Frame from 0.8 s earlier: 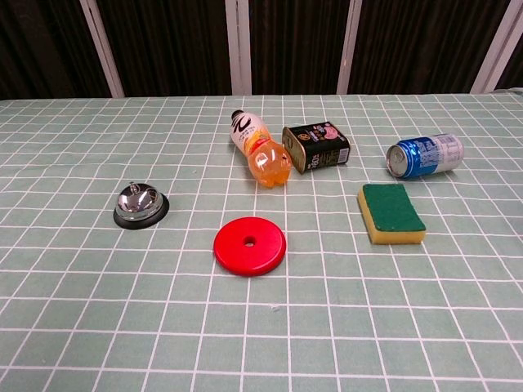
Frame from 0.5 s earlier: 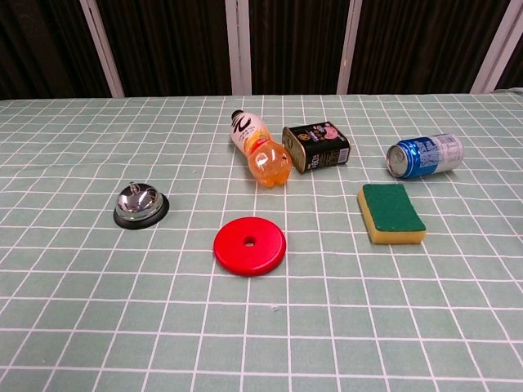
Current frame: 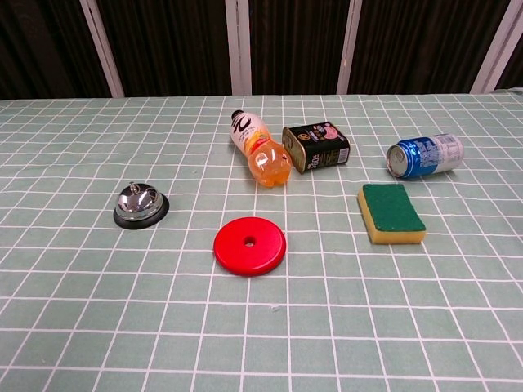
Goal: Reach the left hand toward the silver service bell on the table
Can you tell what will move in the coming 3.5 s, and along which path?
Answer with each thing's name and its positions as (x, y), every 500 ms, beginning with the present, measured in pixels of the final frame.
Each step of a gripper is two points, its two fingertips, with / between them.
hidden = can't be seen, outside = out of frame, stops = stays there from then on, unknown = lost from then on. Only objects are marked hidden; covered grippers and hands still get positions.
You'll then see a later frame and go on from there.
orange-tipped gripper: outside outside (104, 156)/(48, 198) (152, 167)/(105, 203) (141, 184)/(92, 225) outside outside outside

